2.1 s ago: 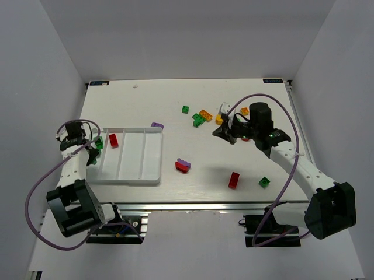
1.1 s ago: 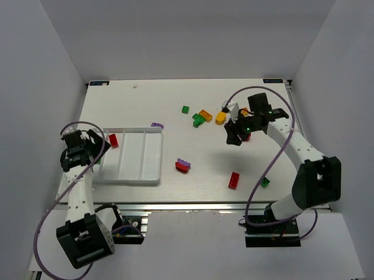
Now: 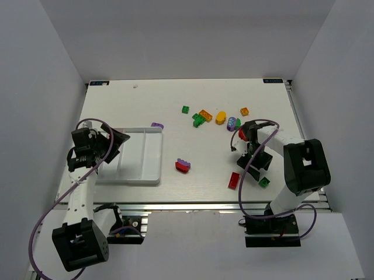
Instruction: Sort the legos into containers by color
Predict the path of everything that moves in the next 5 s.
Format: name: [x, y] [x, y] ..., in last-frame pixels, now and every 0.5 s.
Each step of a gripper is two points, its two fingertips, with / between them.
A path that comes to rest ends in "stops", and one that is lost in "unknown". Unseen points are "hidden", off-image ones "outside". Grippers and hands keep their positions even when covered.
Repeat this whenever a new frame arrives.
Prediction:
small green square brick: [264, 183] [247, 162] [229, 142] [212, 121] [201, 118] [198, 122] [200, 120] [194, 125] [156, 135] [105, 153] [90, 157]
robot's left gripper: [119, 150]/[129, 136] [123, 148]/[132, 134] [142, 138]/[146, 127] [179, 127]/[179, 118] [196, 121]/[198, 112] [197, 121]/[200, 114] [197, 123]/[200, 118] [197, 125]/[199, 121] [155, 129]/[159, 125] [101, 153]/[107, 147] [85, 158]/[91, 153]
robot's right gripper: [258, 180]/[266, 170] [262, 186]/[267, 180] [247, 153]/[251, 148] [210, 125]/[211, 119] [197, 121]/[197, 114] [192, 127]/[192, 119] [192, 125]/[193, 117] [193, 130]/[194, 115] [195, 132]/[198, 114] [197, 134]/[197, 128] [199, 136]/[199, 127]

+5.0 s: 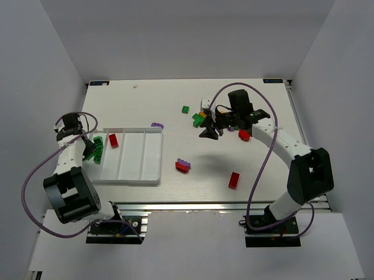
small green square brick: [90, 156] [93, 164] [92, 167] [92, 167] [92, 167] [92, 167] [92, 167] [92, 167] hidden hidden [92, 167]
small green brick: [197, 123] [197, 123] [197, 123] [197, 123] [197, 123] [197, 123] hidden hidden [196, 124] [187, 120] [180, 117]
robot's left gripper: [85, 158]/[90, 153] [89, 166]/[95, 160] [87, 163]/[99, 151] [98, 148]/[108, 133] [104, 145]/[113, 130] [106, 145]/[115, 130] [108, 146]/[115, 130] [111, 142]/[118, 127] [119, 140]/[124, 126] [146, 135]/[150, 124] [159, 129]/[162, 119]
robot's right gripper: [198, 136]/[199, 127] [202, 131]/[204, 119] [204, 125]/[209, 114] [200, 113]/[206, 109] [200, 132]/[200, 118] [202, 127]/[196, 114] [198, 127]/[193, 117] [197, 127]/[194, 121] [197, 127]/[195, 122] [185, 116]/[185, 112] [179, 117]/[179, 117]

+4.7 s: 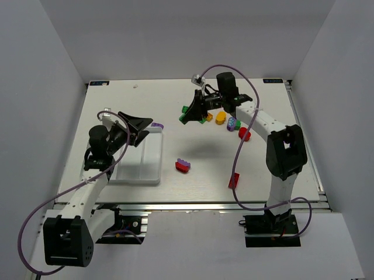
small green brick: [183, 118] [178, 116] [175, 117] [172, 118] [170, 117] [168, 115] [141, 123] [109, 142] [90, 155] [88, 158] [88, 158]
robot's left gripper: [149, 131]/[152, 120] [164, 129]/[166, 118] [168, 121]/[168, 110] [172, 120]/[171, 109] [173, 119]/[172, 111] [173, 119]/[172, 113] [134, 126]/[137, 119] [93, 162]/[99, 155] [85, 157]/[91, 151] [82, 154]/[92, 143] [80, 145]/[92, 129]
robot's right gripper: [182, 119]/[183, 117] [177, 114]/[177, 113] [175, 119]/[174, 115] [172, 118]/[171, 114] [168, 117]/[168, 113] [169, 121]/[168, 109] [178, 127]/[181, 112] [191, 133]/[192, 128] [196, 130]/[197, 123] [199, 130]/[201, 120] [194, 116]/[200, 104]

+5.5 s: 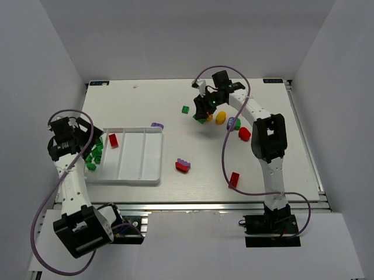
long green brick: [199, 118] [199, 118] [199, 118] [199, 118] [198, 120] [193, 129] [182, 138] [179, 139] [174, 135] [153, 136] [104, 139]
robot's left gripper: [91, 149]/[101, 133] [97, 151]/[106, 134] [97, 151]/[106, 134] [99, 150]/[107, 133] [121, 145]/[128, 129] [151, 141]/[158, 130] [168, 140]/[175, 130] [174, 137]/[179, 131] [177, 134]/[178, 132] [159, 136]/[161, 134] [101, 136]/[103, 135]
robot's right gripper: [196, 119]/[200, 114] [198, 129]/[204, 122] [200, 126]/[208, 117] [199, 121]/[205, 114] [202, 124]/[204, 120] [195, 132]/[195, 127] [185, 141]/[185, 136] [182, 142]/[182, 136] [179, 138]/[180, 133] [179, 139]/[182, 125] [187, 135]/[191, 122]

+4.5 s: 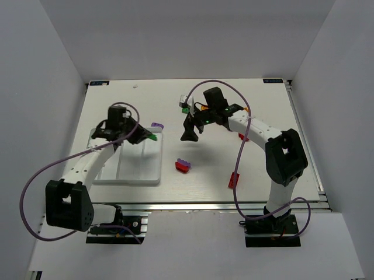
long green brick: [151, 136] [102, 139] [93, 141] [93, 142] [92, 145] [91, 147] hidden hidden hidden hidden hidden
robot's left gripper: [148, 135]/[150, 133] [99, 138]/[101, 136] [89, 139]/[92, 138] [90, 141]/[93, 140] [85, 141]/[95, 138] [95, 131]/[102, 126] [110, 139]/[119, 130] [111, 143]/[120, 133] [114, 143]/[122, 132] [117, 139]/[124, 128] [127, 138]/[133, 127]
robot's right gripper: [181, 138]/[184, 125] [187, 135]/[191, 122] [190, 135]/[194, 123] [192, 133]/[198, 121] [193, 133]/[199, 121] [192, 122]/[198, 109] [189, 110]/[197, 98] [186, 114]/[192, 101] [183, 114]/[188, 103] [184, 113]/[186, 108] [181, 114]/[181, 109]

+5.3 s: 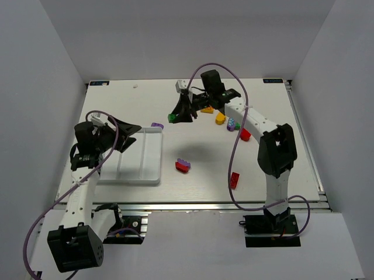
small green square brick: [172, 118] [162, 129] [159, 133] [157, 135] [136, 137] [96, 151] [94, 149] [95, 149] hidden hidden hidden
robot's left gripper: [136, 138]/[140, 127] [154, 139]/[158, 130] [155, 136]/[158, 129] [156, 135]/[157, 132] [125, 136]/[128, 132] [91, 154]/[96, 151] [87, 157]/[96, 152] [95, 145]/[98, 143] [128, 139]/[135, 132] [136, 138]/[142, 130] [139, 136]/[146, 128]
robot's right gripper: [172, 121]/[171, 115] [162, 132]/[160, 125] [157, 139]/[155, 133] [157, 140]/[154, 130] [168, 143]/[167, 128] [180, 140]/[180, 124] [190, 133]/[192, 117] [207, 116]/[216, 103] [238, 121]/[247, 117] [236, 131]/[240, 117] [235, 129]/[237, 117]

